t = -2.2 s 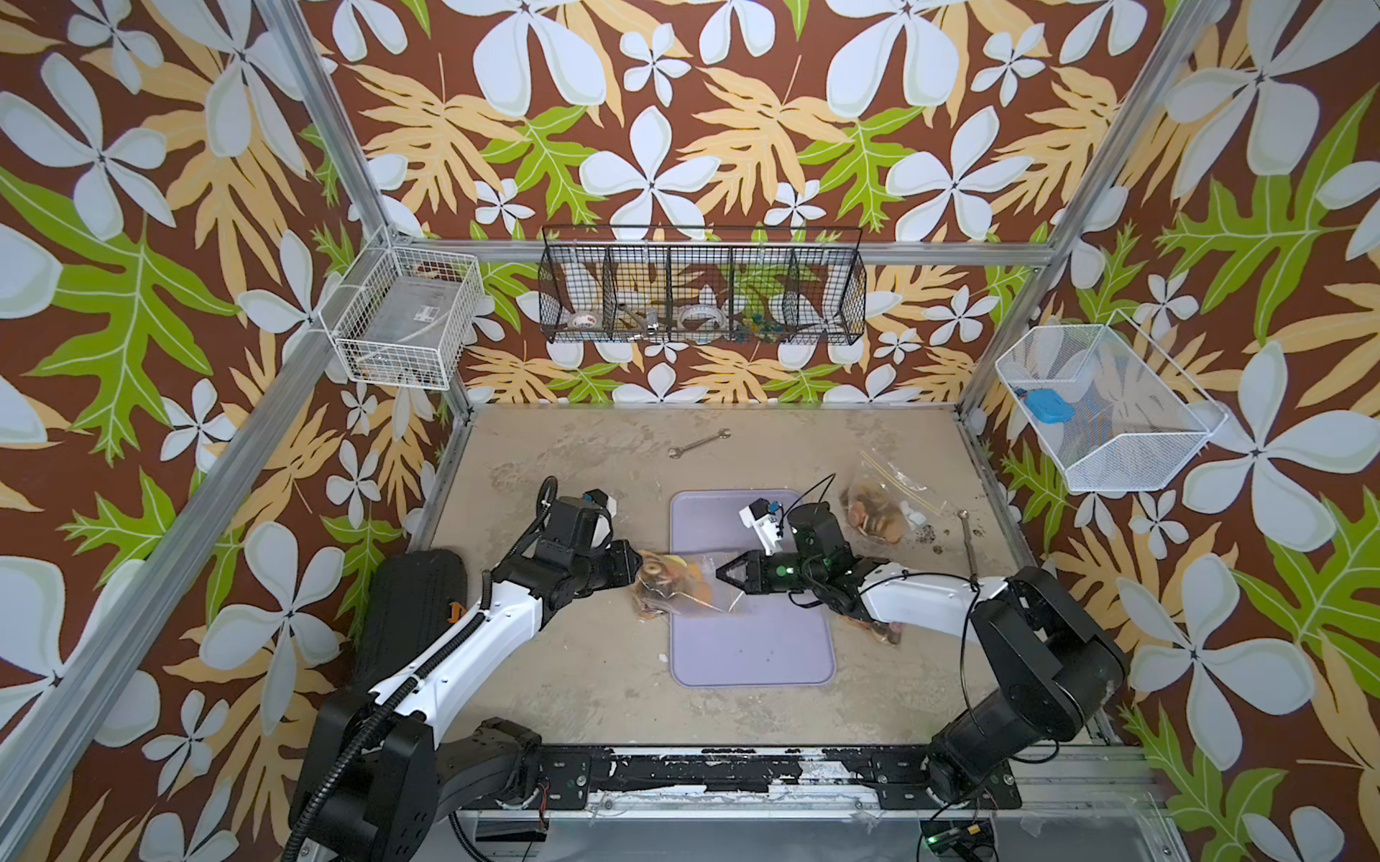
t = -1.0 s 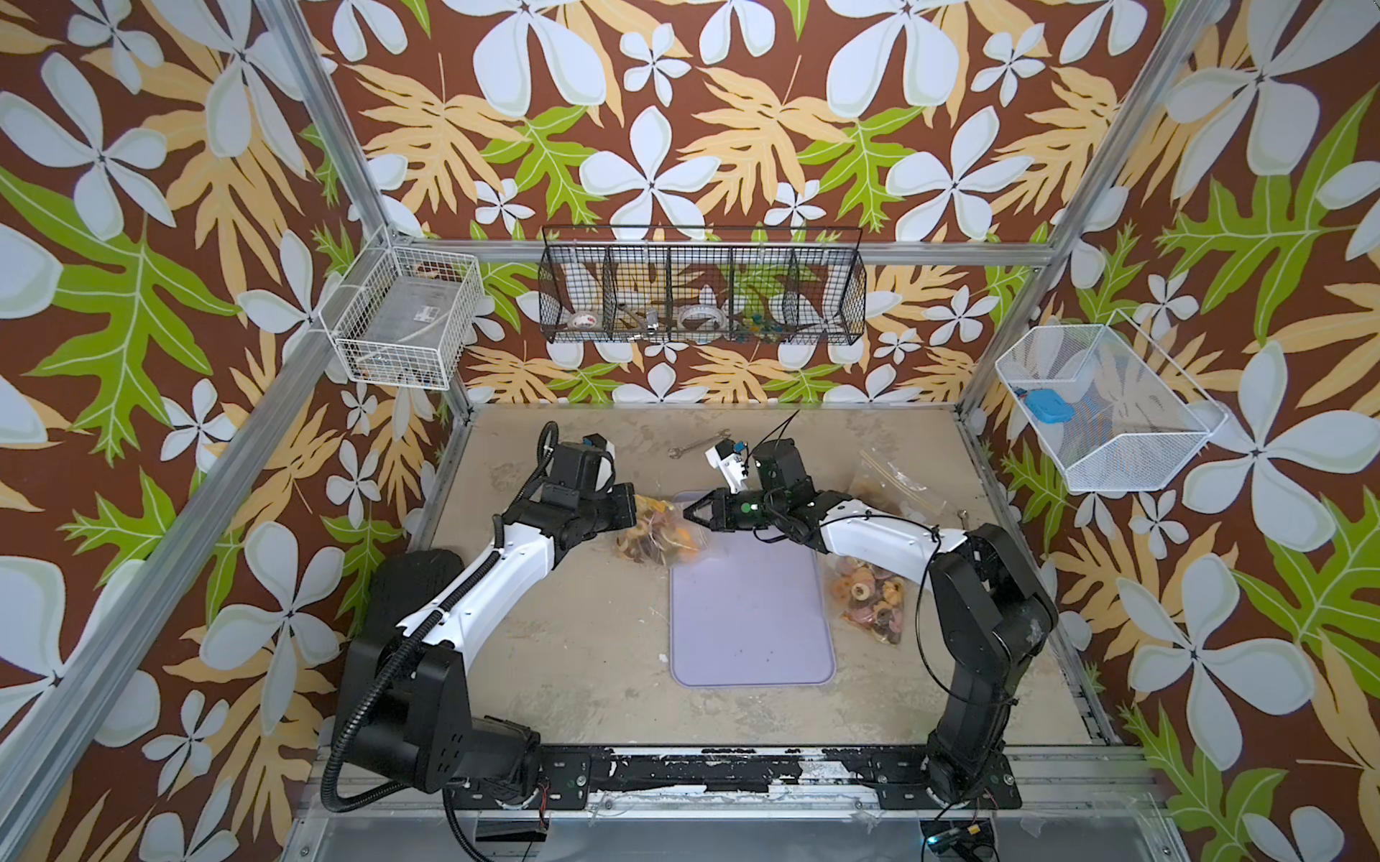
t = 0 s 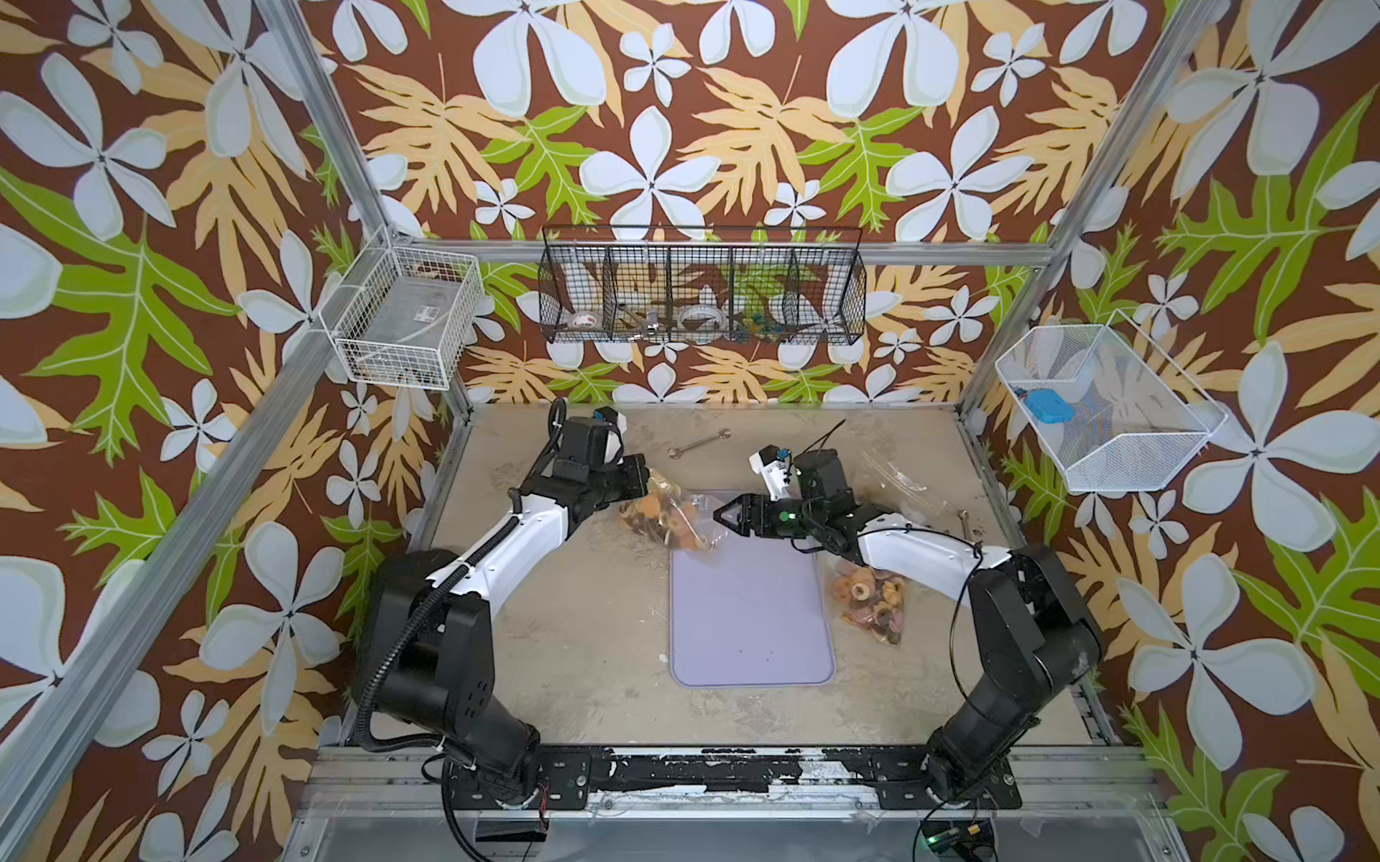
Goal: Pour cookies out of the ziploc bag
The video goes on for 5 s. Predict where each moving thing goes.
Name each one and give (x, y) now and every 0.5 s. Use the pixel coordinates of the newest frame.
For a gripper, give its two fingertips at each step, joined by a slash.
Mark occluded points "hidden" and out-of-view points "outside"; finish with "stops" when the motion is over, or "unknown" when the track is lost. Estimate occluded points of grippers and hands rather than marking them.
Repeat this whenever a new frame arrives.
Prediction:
pile of orange and brown cookies: (666, 517) (673, 522) (676, 519) (680, 523) (684, 535) (679, 535) (672, 533) (671, 534) (673, 535) (681, 537) (688, 539)
robot's left gripper: (647, 473)/(648, 473) (665, 476)/(666, 476) (668, 480)/(669, 480) (667, 489)/(668, 489) (674, 494)/(675, 494) (674, 508)/(676, 508) (675, 504)/(676, 504) (677, 506)/(678, 506) (676, 510)/(677, 510) (638, 517)/(675, 511) (618, 534)/(659, 518)
robot's right gripper: (714, 516)/(736, 518) (725, 537)/(752, 539) (722, 535)/(743, 538) (723, 533)/(743, 536) (717, 522)/(741, 521) (690, 541)/(719, 533) (669, 533)/(699, 521) (660, 523)/(687, 513) (667, 519)/(668, 519) (681, 511)/(682, 511) (687, 509)/(688, 509)

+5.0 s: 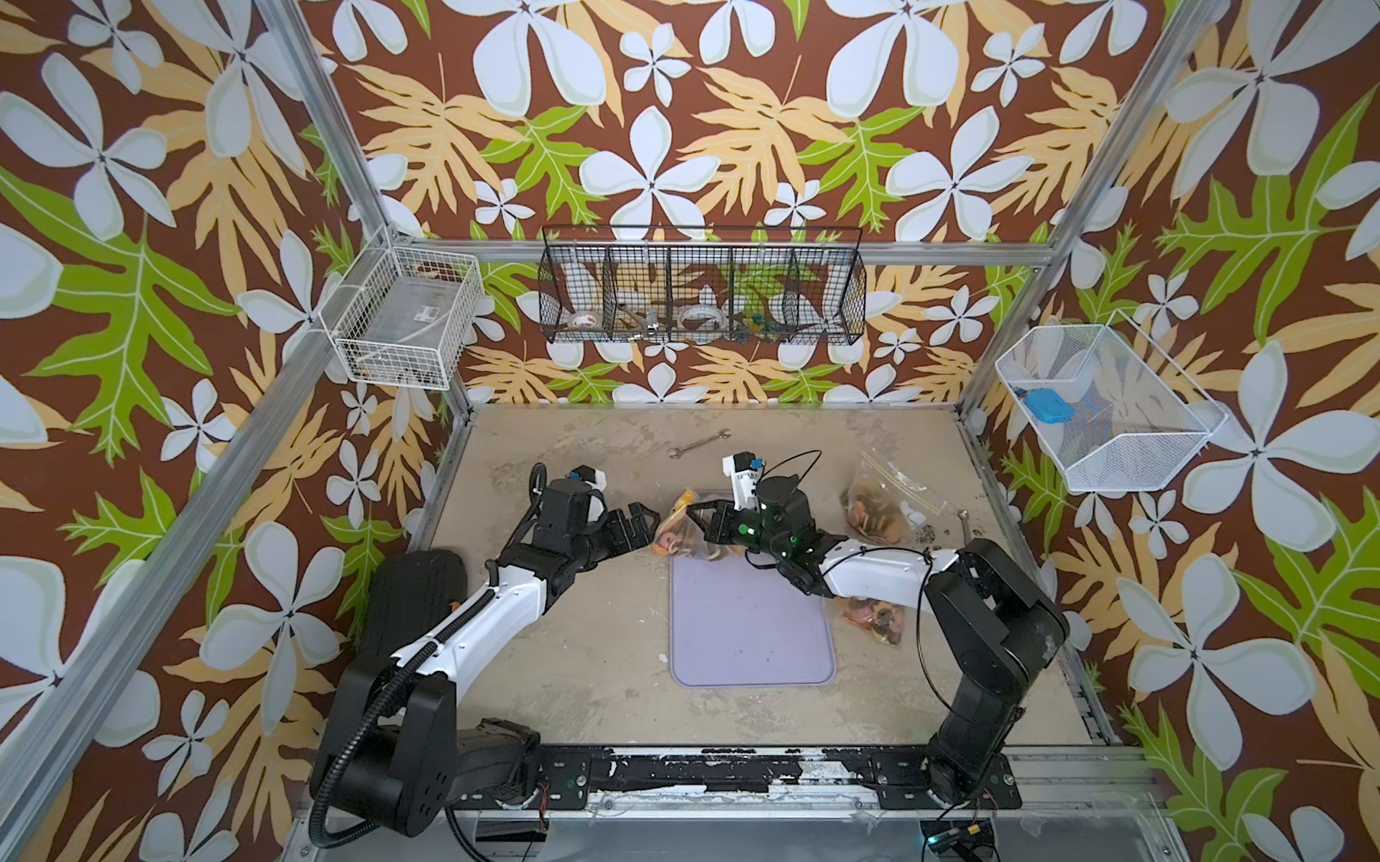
clear ziploc bag with yellow label: (688, 530) (692, 530) (698, 530) (702, 530) (703, 529) (703, 528) (703, 528) (711, 527) (721, 527) stops
pile of orange and brown cookies: (688, 539) (692, 540) (698, 541) (702, 541) (703, 540) (703, 539) (703, 539) (711, 537) (720, 539) (727, 541) (732, 540)
robot's left gripper: (618, 534)/(659, 518) (638, 545)/(665, 529) (660, 551)/(688, 525) (675, 530)/(699, 503) (644, 537)/(677, 518) (658, 534)/(671, 528) (669, 536)/(671, 534) (680, 520)/(681, 520) (703, 522)/(704, 522) stops
robot's right gripper: (687, 509)/(688, 509) (694, 510)/(694, 510) (696, 509)/(697, 510) (703, 509)/(703, 510) (703, 508)/(704, 508) (703, 508)/(704, 508) (703, 509)/(704, 509) (712, 506)/(713, 506) (727, 509)/(727, 509) (737, 506)/(747, 512) (751, 508)/(782, 520)

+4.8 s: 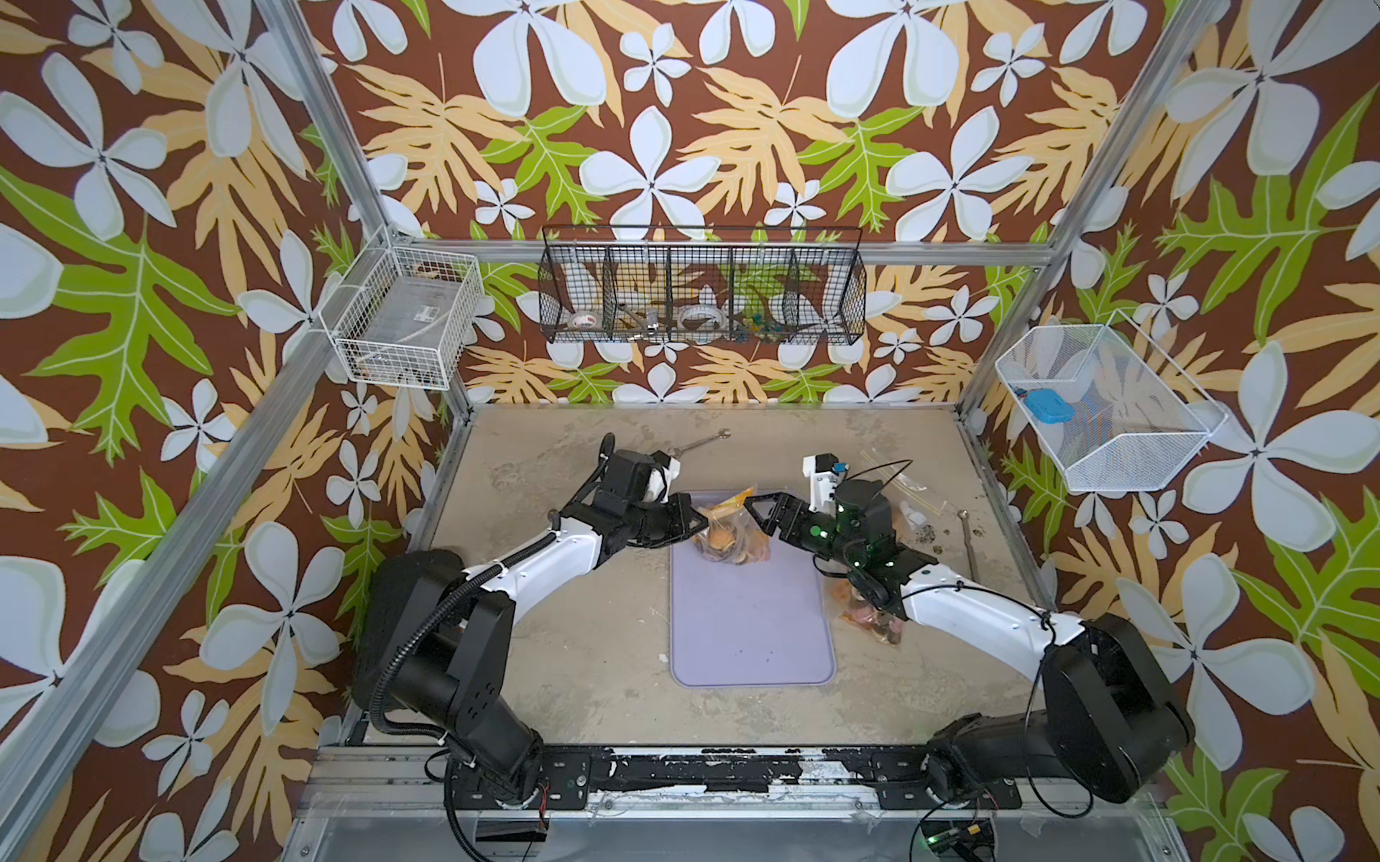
robot's left gripper: (707, 523)/(708, 523) (707, 519)/(708, 519) (709, 517)/(710, 516) (715, 514)/(716, 514) (718, 512)/(718, 512) (723, 508)/(724, 508) (724, 517)/(724, 517) (725, 509)/(726, 508) (733, 503)/(734, 503) (741, 498)/(742, 498) (743, 494)/(744, 493)
robot's right gripper: (746, 501)/(769, 512) (754, 515)/(789, 529) (755, 520)/(791, 534) (757, 525)/(793, 540) stops

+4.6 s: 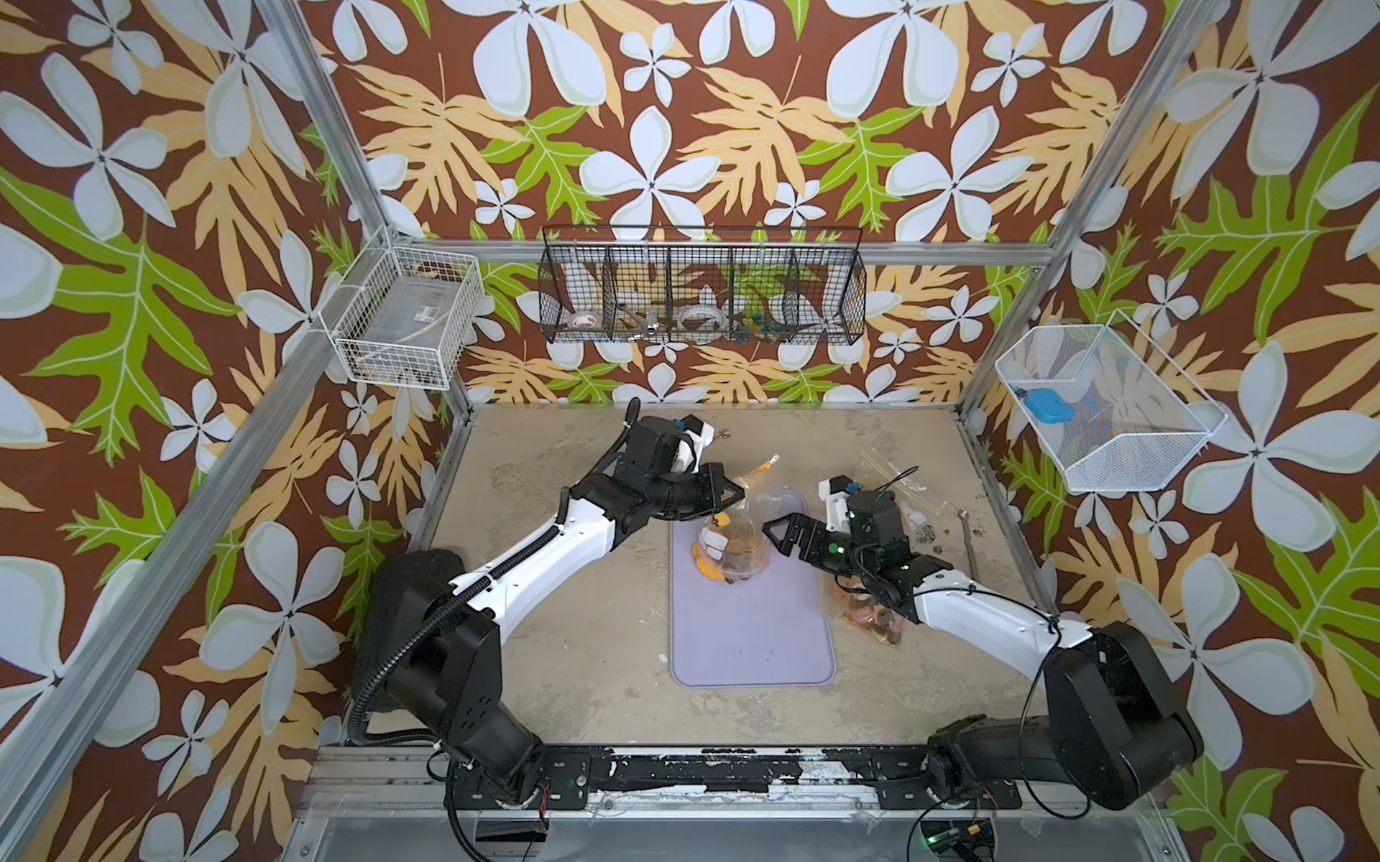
clear ziploc bag with yellow label: (740, 517) (744, 509) (747, 499) (746, 509) (742, 533) (742, 528) (733, 522) (585, 474) (504, 478) (519, 493) (524, 493)
robot's left gripper: (743, 494)/(744, 494) (744, 487)/(745, 487) (736, 521)/(737, 521) (744, 484)/(745, 483) (736, 528)/(737, 528) (744, 515)/(745, 514) (721, 503)/(722, 503) (558, 448)/(558, 448) (518, 492)/(528, 483) (586, 491)/(625, 471) (704, 529)/(735, 521)
robot's right gripper: (765, 527)/(799, 542) (765, 525)/(799, 540) (770, 527)/(804, 542) (776, 523)/(811, 537) (778, 526)/(813, 540) (778, 528)/(813, 542) (787, 527)/(824, 538) (801, 527)/(841, 535) (818, 553)/(861, 562) (813, 563)/(846, 567) (817, 561)/(839, 564)

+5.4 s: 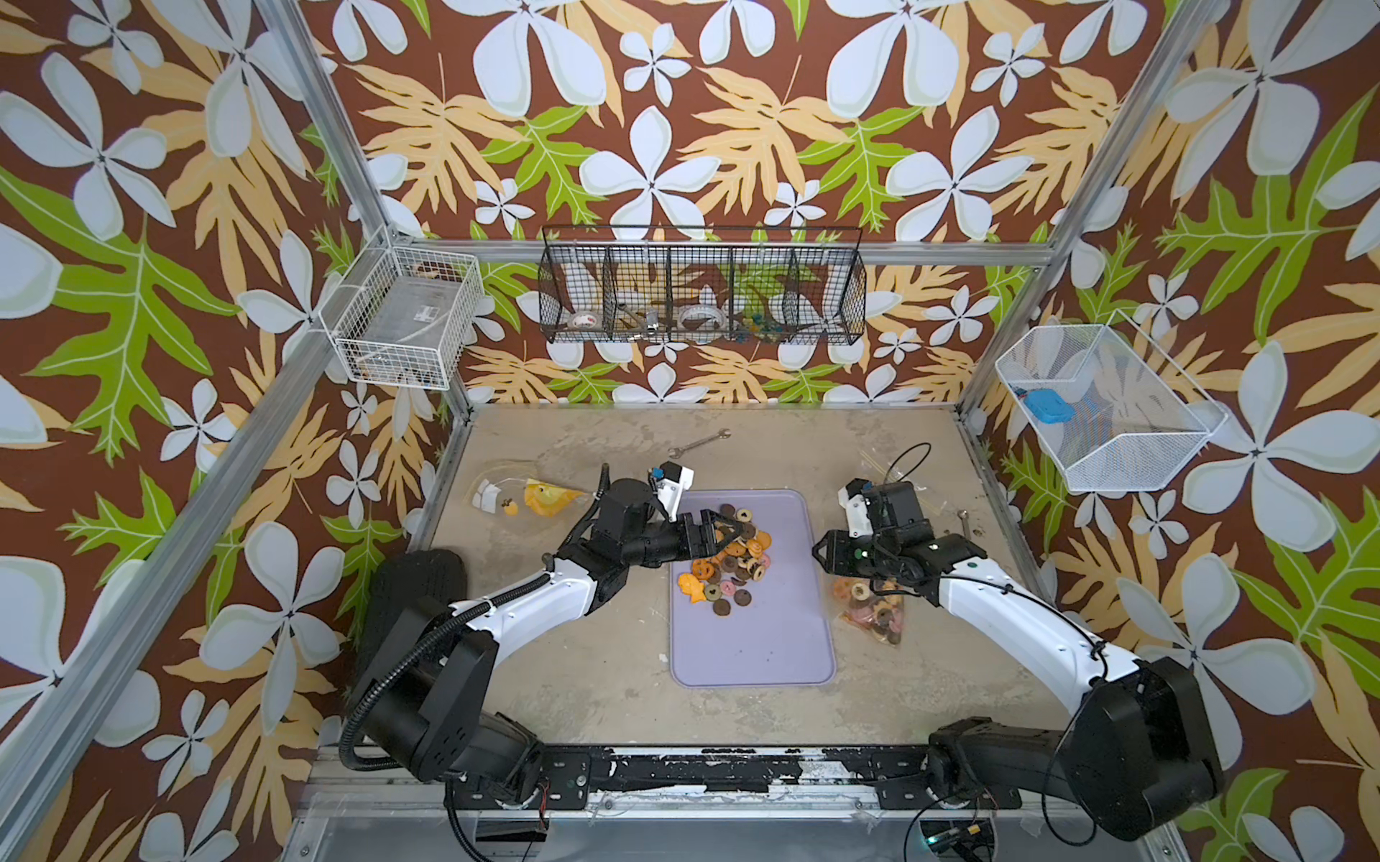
robot's left gripper: (714, 534)/(743, 528) (722, 543)/(748, 538) (734, 551)/(761, 546) (776, 576)/(803, 574) (791, 590)/(812, 588) (805, 597)/(819, 597) (816, 599)/(819, 598) stops
robot's right gripper: (813, 552)/(831, 554) (817, 564)/(824, 565) (824, 568)/(825, 568) (822, 573)/(824, 573) (820, 587)/(822, 587) (820, 594)/(821, 594) (821, 596)/(823, 596) (817, 589)/(838, 590) (825, 593)/(843, 595) (827, 596)/(835, 598) (828, 594)/(829, 594)

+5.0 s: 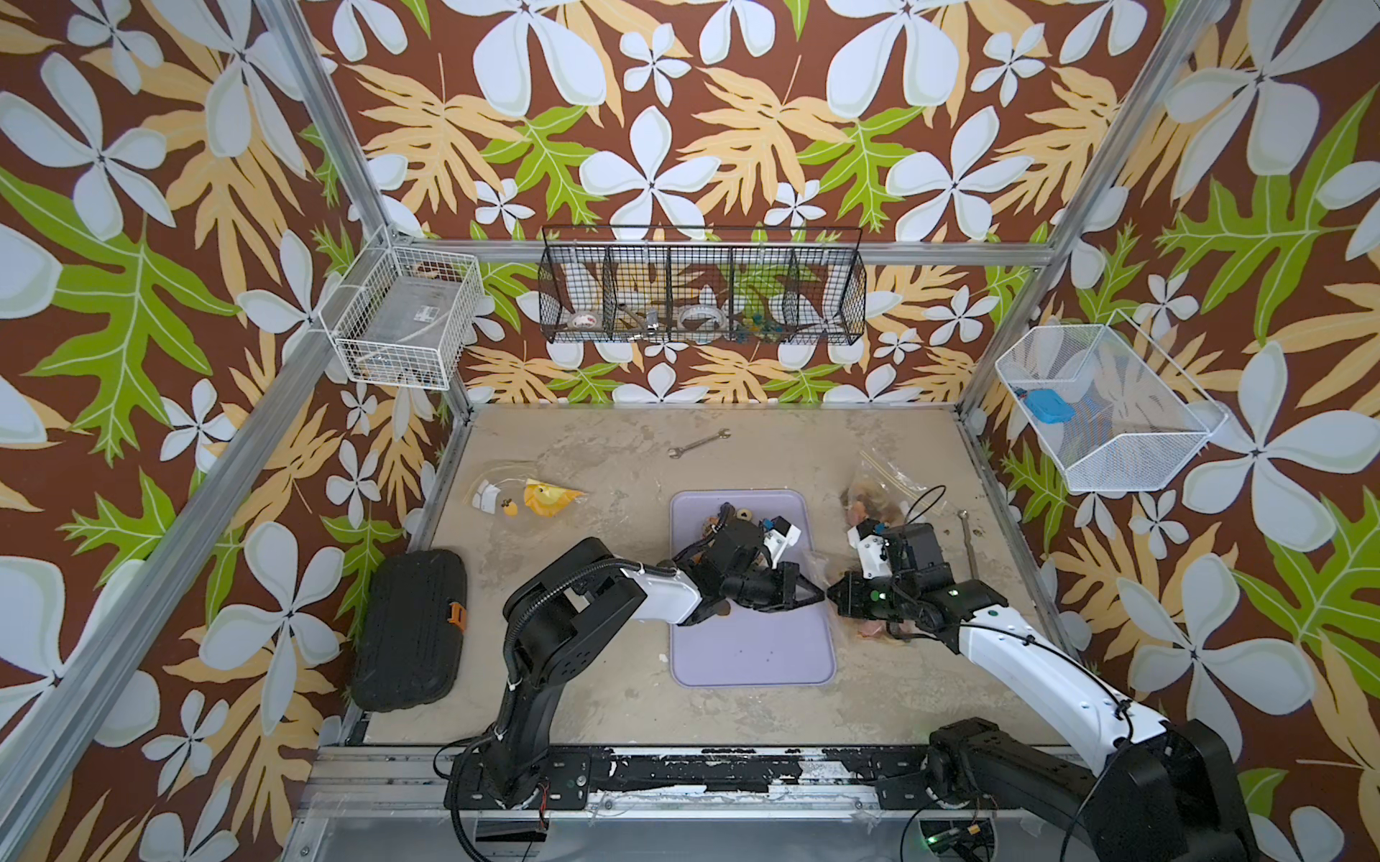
robot's left gripper: (824, 597)/(824, 597) (817, 596)/(817, 596) (813, 600)/(814, 600) (808, 607)/(809, 607) (819, 594)/(820, 594) (815, 599)/(816, 599) (814, 599)/(815, 599) (805, 592)/(805, 592) (798, 588)/(799, 587) (786, 589)/(804, 587) (784, 580)/(809, 578)

